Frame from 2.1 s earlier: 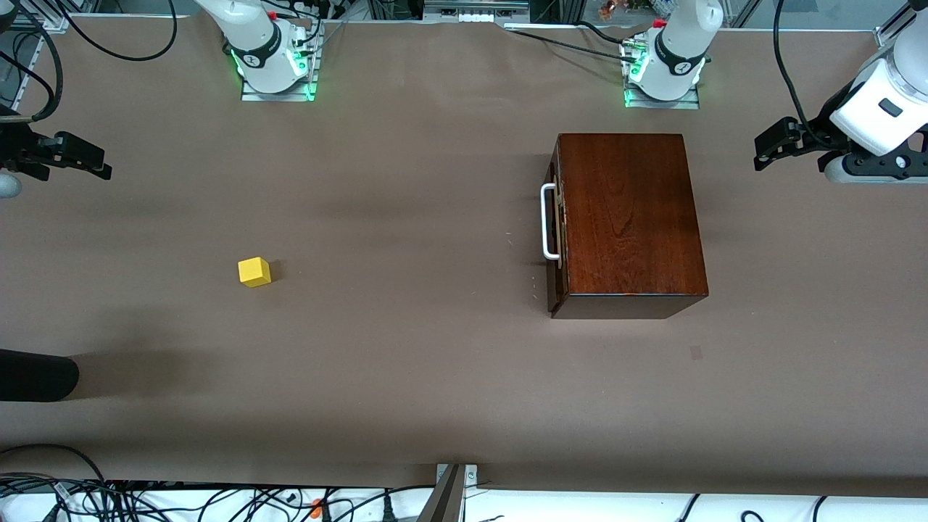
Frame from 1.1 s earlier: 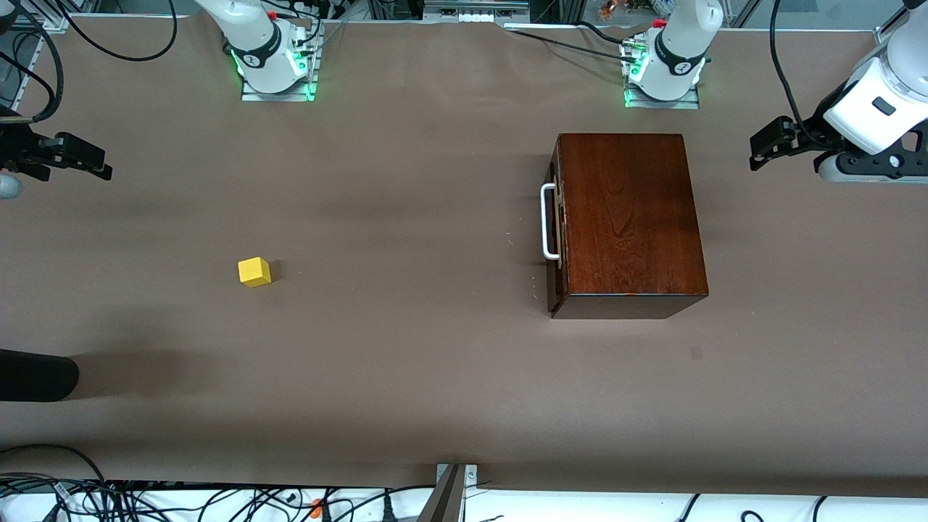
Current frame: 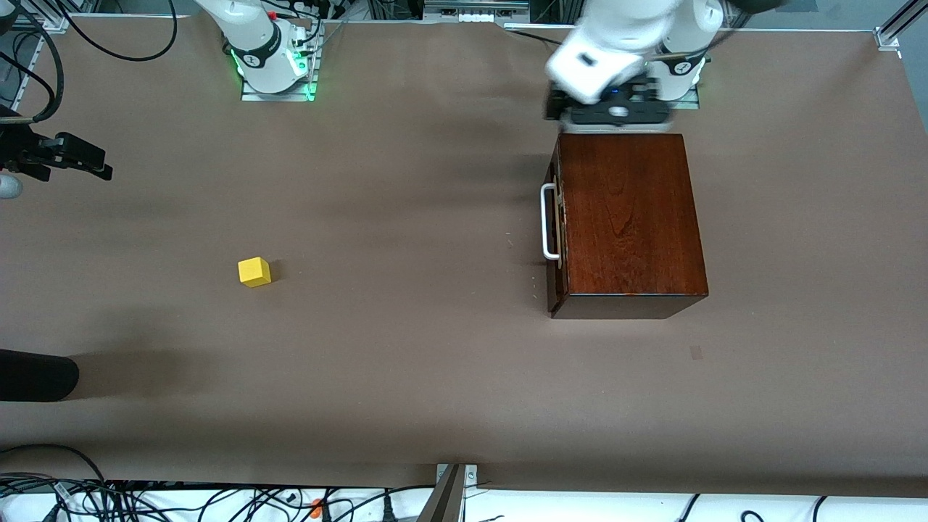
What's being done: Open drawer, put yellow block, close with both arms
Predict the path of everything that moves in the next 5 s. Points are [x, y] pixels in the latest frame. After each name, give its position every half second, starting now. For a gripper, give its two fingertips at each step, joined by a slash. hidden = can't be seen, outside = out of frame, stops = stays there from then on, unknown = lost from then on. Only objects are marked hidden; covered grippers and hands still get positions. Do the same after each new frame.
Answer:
wooden drawer with white handle: [618, 223] [618, 223] [618, 223] [618, 223] [618, 223] [618, 223] [618, 223] [609, 223] [591, 223] [576, 223] [564, 223]
robot's left gripper: [565, 130]/[621, 129] [513, 148]/[563, 149] [504, 182]/[550, 181] [499, 200]/[543, 200] [506, 214]/[547, 214] [508, 220]/[548, 218] [506, 222]/[545, 219] [497, 221]/[536, 218] [481, 217]/[520, 215] [468, 217]/[507, 215] [441, 215]/[480, 215]

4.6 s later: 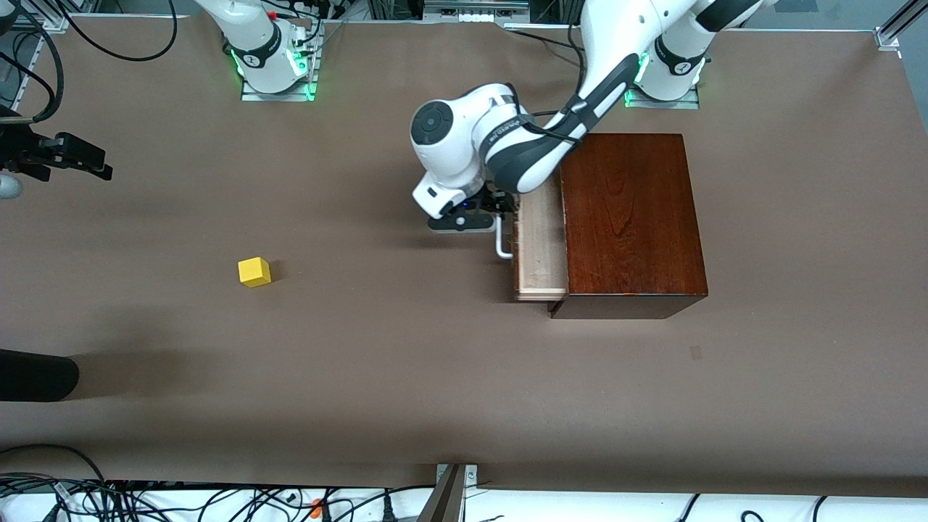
yellow block: [254, 271] [254, 271] [254, 271] [254, 271] [254, 271] [254, 271] [254, 272] [254, 273] [269, 270] [336, 243] [445, 185]
wooden drawer with white handle: [573, 223] [562, 223] [550, 223] [541, 223] stops
robot's left gripper: [461, 216]/[500, 215] [439, 214]/[478, 214] [424, 213]/[464, 214] [434, 200]/[480, 198] [539, 211]/[592, 207] [627, 213]/[683, 212] [725, 175]/[783, 182] [747, 174]/[806, 182] stops
robot's right gripper: [51, 175]/[107, 175] [50, 175]/[107, 175] [51, 175]/[108, 175] [58, 178]/[114, 177] [160, 233]/[207, 226] [209, 275]/[249, 266] [236, 275]/[272, 266] [246, 277]/[267, 271] [245, 277]/[268, 271] [329, 249]/[354, 248] [442, 182]/[468, 185]

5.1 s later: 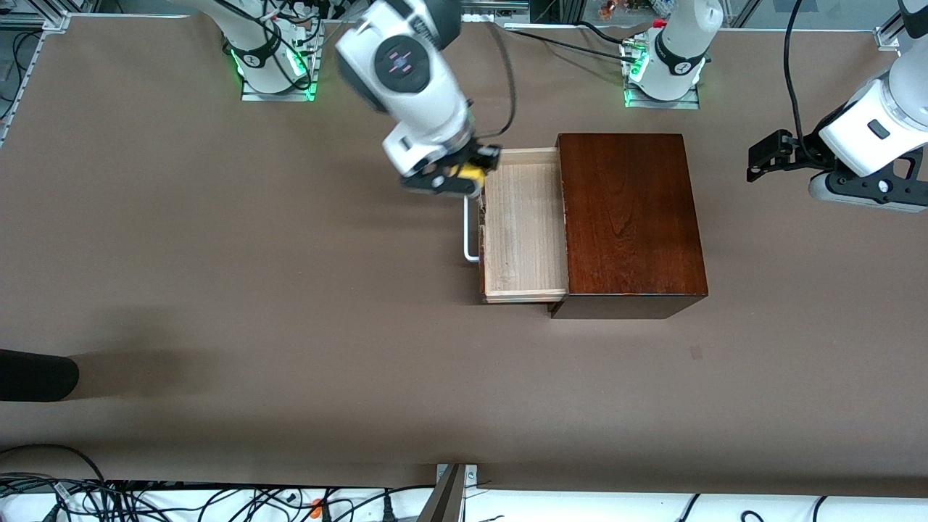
yellow block: [470, 173] [494, 182] [505, 189] [506, 194] stops
robot's left gripper: [751, 176]/[810, 184] [750, 176]/[810, 184] [749, 175]/[809, 184] [750, 175]/[809, 183] [750, 174]/[810, 183] [751, 174]/[811, 183] [736, 170]/[797, 181] [651, 140]/[709, 164] [532, 127]/[575, 162] [469, 138]/[479, 181] [460, 175]/[455, 214]
robot's right gripper: [458, 170]/[485, 173] [500, 165]/[523, 172] [507, 184]/[522, 201] [506, 193]/[516, 213] [504, 187]/[521, 220] [483, 175]/[506, 211] [386, 219]/[424, 246] [271, 256]/[319, 269] [124, 245]/[176, 243] [73, 190]/[130, 189] [70, 183]/[126, 183]

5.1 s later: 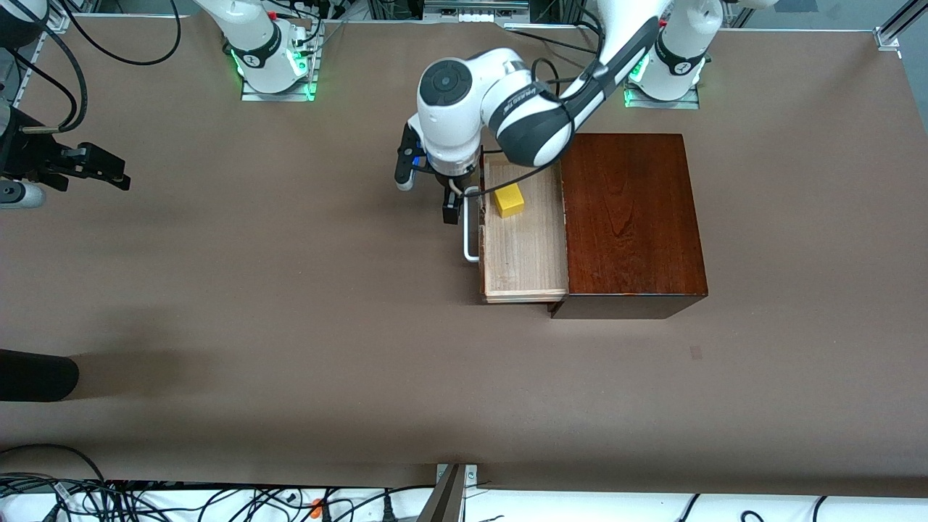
yellow block: [508, 200] [508, 200] [510, 200] [523, 200] [543, 201] hidden hidden hidden hidden hidden hidden
wooden drawer with white handle: [541, 223] [541, 223] [542, 223] [557, 223] [580, 223] [602, 223] [614, 223] stops
robot's left gripper: [461, 180]/[455, 218] [469, 194]/[463, 231] [477, 195]/[473, 233] [490, 196]/[489, 235] [511, 201]/[512, 241] [533, 202]/[536, 243] [553, 205]/[559, 246] [533, 199]/[546, 238] [517, 184]/[542, 220] [581, 178]/[624, 213] [658, 173]/[718, 195]

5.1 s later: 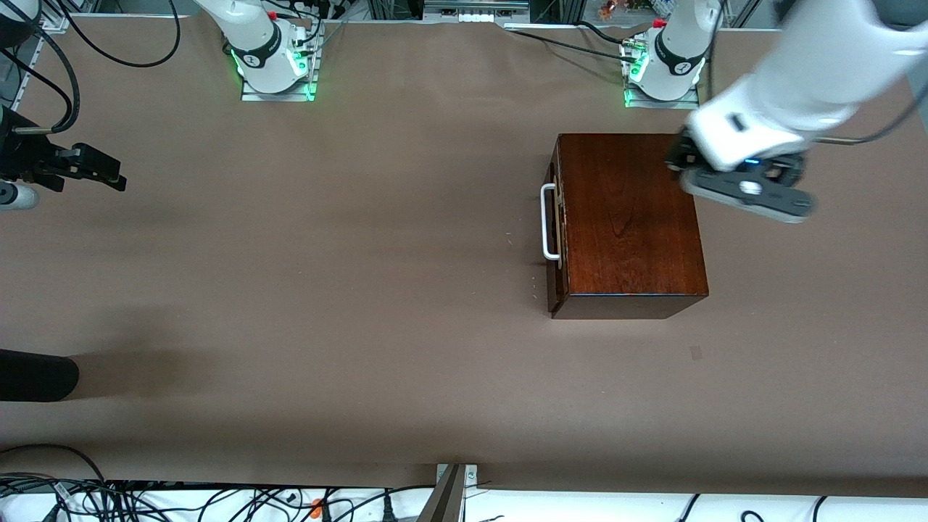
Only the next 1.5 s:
robot's left gripper: [676, 175]/[738, 194] [751, 174]/[814, 182] [751, 168]/[812, 173] [761, 168]/[822, 172]

